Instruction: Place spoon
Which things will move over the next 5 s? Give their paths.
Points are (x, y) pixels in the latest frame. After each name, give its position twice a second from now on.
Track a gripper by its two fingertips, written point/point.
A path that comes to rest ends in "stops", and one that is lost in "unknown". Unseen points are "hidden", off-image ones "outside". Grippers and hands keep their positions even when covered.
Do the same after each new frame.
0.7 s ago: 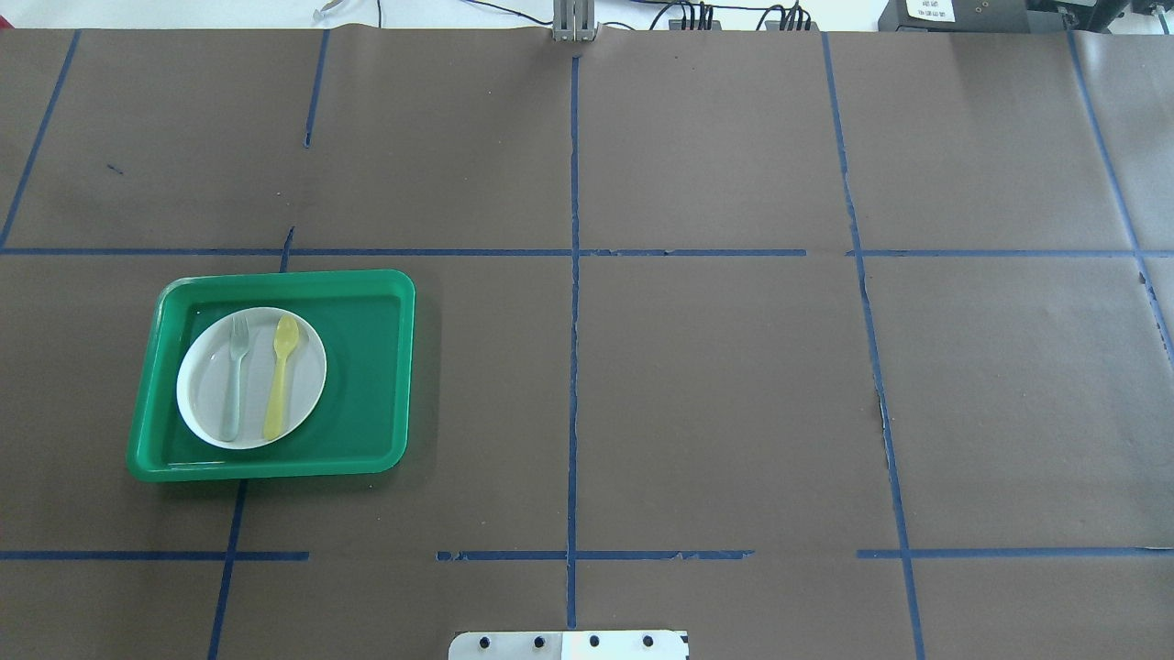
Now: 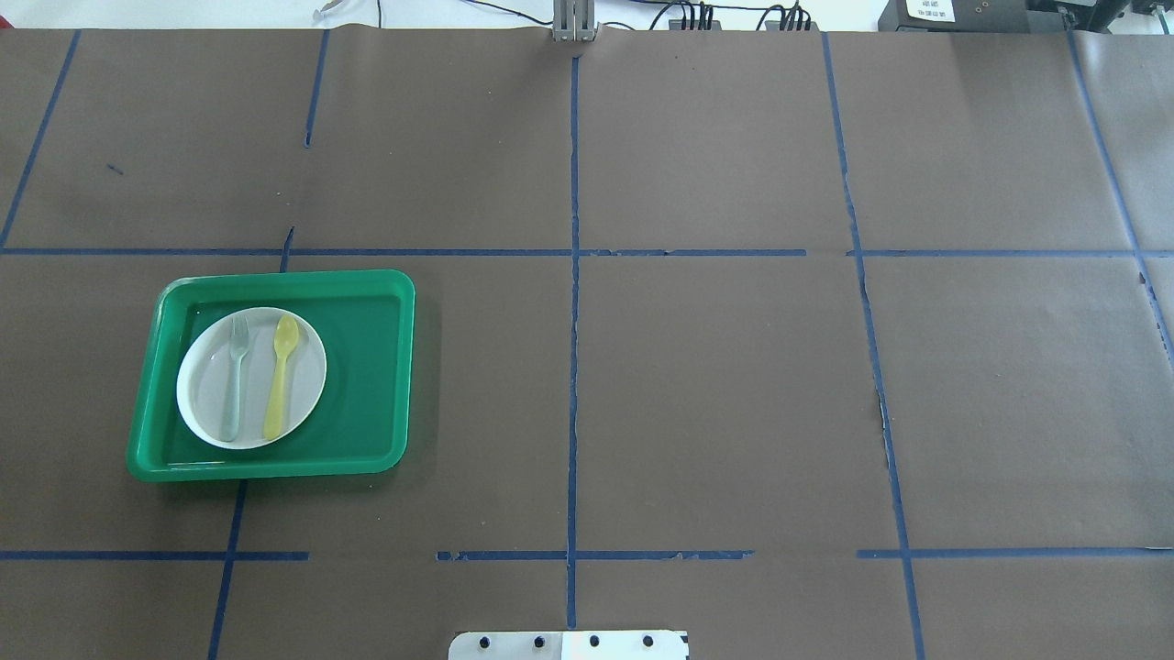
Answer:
robot's left gripper: outside outside outside/(17, 225) (102, 269)/(174, 275) (190, 326)/(257, 328) (236, 353)/(301, 353) (256, 360)/(301, 360) (263, 363)/(296, 363) (266, 372)/(299, 373) (272, 376)/(294, 376) (276, 371)/(287, 371)

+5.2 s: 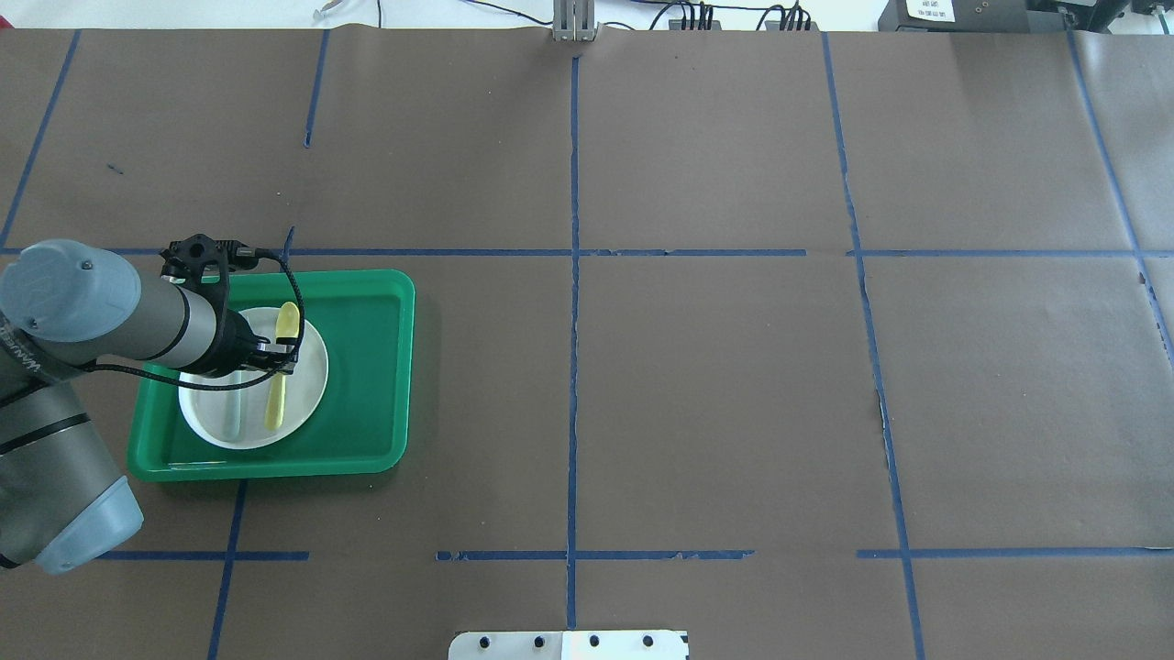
yellow plastic spoon: (282, 365) (315, 357) (361, 363) (364, 368) (366, 373) stops
robot's left gripper: (277, 365)/(288, 365) (316, 355)/(327, 354) (362, 371)/(374, 369) (359, 378)/(371, 376) (353, 378)/(378, 375) (326, 347)/(375, 339) (157, 256)/(234, 259) outside outside outside outside

